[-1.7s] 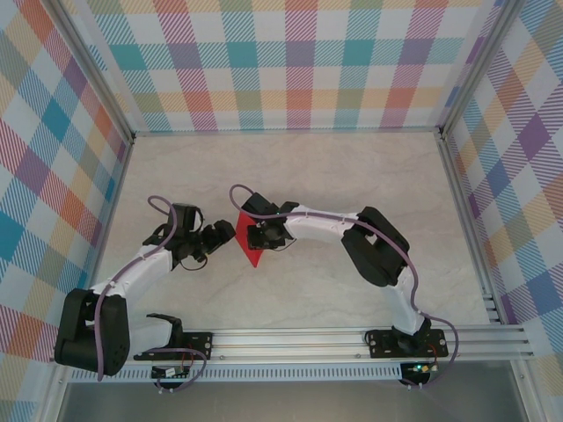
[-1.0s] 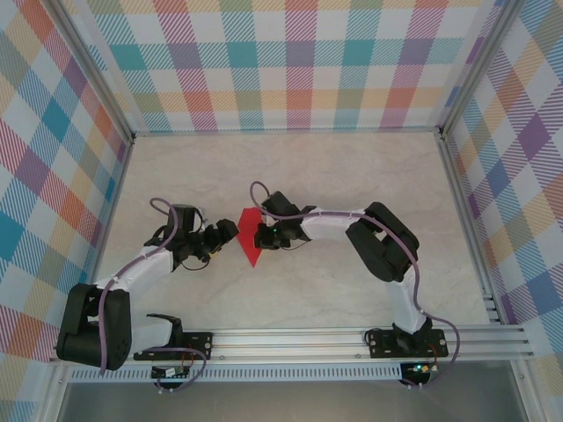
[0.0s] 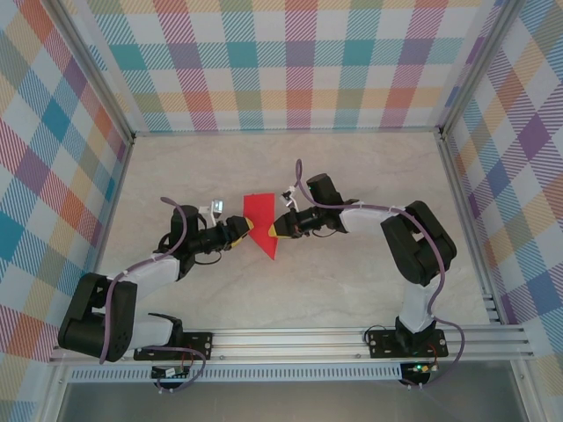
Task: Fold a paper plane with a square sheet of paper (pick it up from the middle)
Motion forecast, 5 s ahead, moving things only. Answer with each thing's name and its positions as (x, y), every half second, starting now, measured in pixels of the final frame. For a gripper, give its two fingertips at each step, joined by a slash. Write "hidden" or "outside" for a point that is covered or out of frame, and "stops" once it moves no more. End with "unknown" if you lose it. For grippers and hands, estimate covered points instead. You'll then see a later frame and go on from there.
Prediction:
red folded paper: (261, 222) (262, 227) (263, 232) (262, 234) stops
robot's left gripper: (247, 233)/(254, 226) (255, 227)/(255, 226) (258, 236)/(258, 236) (255, 239)/(255, 239) (255, 240)/(255, 240) (254, 241)/(254, 241) (251, 243)/(254, 240) (235, 243)/(246, 232) stops
robot's right gripper: (270, 234)/(270, 235) (272, 234)/(274, 235) (285, 227)/(298, 226) (278, 247)/(301, 232) (263, 263)/(274, 244) (257, 255)/(263, 243) (258, 247)/(261, 243) (261, 245)/(264, 241) stops

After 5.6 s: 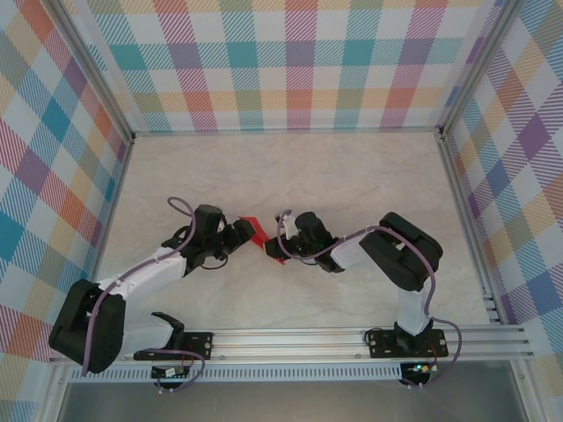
red folded paper: (261, 237) (261, 237) (261, 235) (260, 231) (261, 231) (260, 232) (259, 233) (261, 232) (265, 225) (267, 222) (258, 235)
robot's left gripper: (236, 244)/(252, 231) (244, 240)/(255, 232) (250, 237)/(259, 230) (251, 237)/(259, 230) (249, 236)/(257, 230) (249, 240)/(255, 236) (252, 240)/(253, 239) (254, 237)/(255, 236) (250, 238)/(260, 229) (238, 240)/(251, 228) (224, 245)/(237, 233)
robot's right gripper: (264, 245)/(268, 243) (263, 247)/(269, 245) (264, 248)/(270, 245) (264, 243)/(272, 240) (268, 245)/(271, 244) (267, 242)/(271, 240) (267, 242)/(272, 240) (266, 236)/(271, 234) (277, 231)/(278, 230) (279, 225)/(280, 224) (270, 239)/(271, 238)

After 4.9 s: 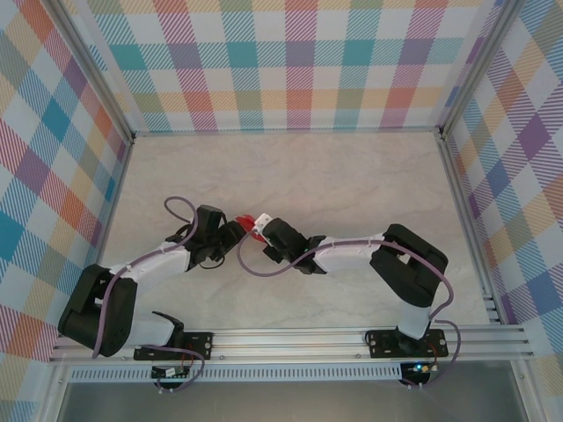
red folded paper: (259, 234) (254, 240) (252, 245) (251, 246) (251, 245) (250, 244) (247, 242) (250, 238) (257, 239) (265, 239) (269, 239)
robot's left gripper: (227, 246)/(241, 233) (229, 249)/(237, 241) (230, 252)/(237, 245) (224, 251)/(231, 244) (225, 253)/(230, 248) (227, 252)/(232, 248) (227, 252)/(232, 248) (230, 250)/(235, 247) (245, 231)/(249, 227) (249, 237)/(252, 234) (251, 235)/(255, 232)
robot's right gripper: (271, 237)/(272, 236) (267, 243)/(268, 242) (261, 252)/(262, 250) (261, 250)/(261, 250) (252, 252)/(255, 250) (252, 252)/(254, 250) (249, 248)/(249, 248) (255, 244)/(256, 244) (269, 242)/(270, 242) (271, 245)/(273, 245) (269, 247)/(272, 246)

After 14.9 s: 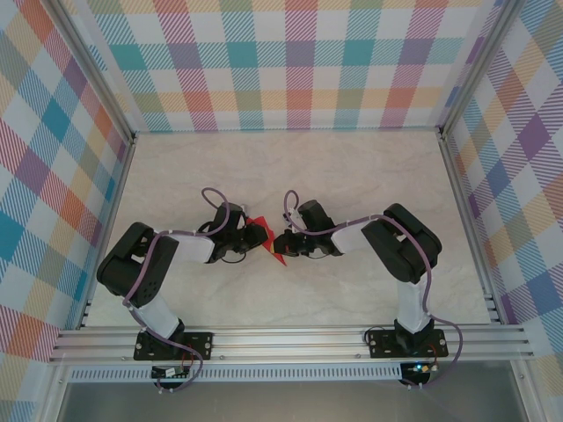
robot's right gripper: (272, 250)/(272, 250) (271, 249)/(273, 249) (273, 250)/(276, 251) (275, 252)/(276, 253) (275, 254)/(278, 255) (277, 249)/(283, 250) (279, 255)/(280, 255) stops

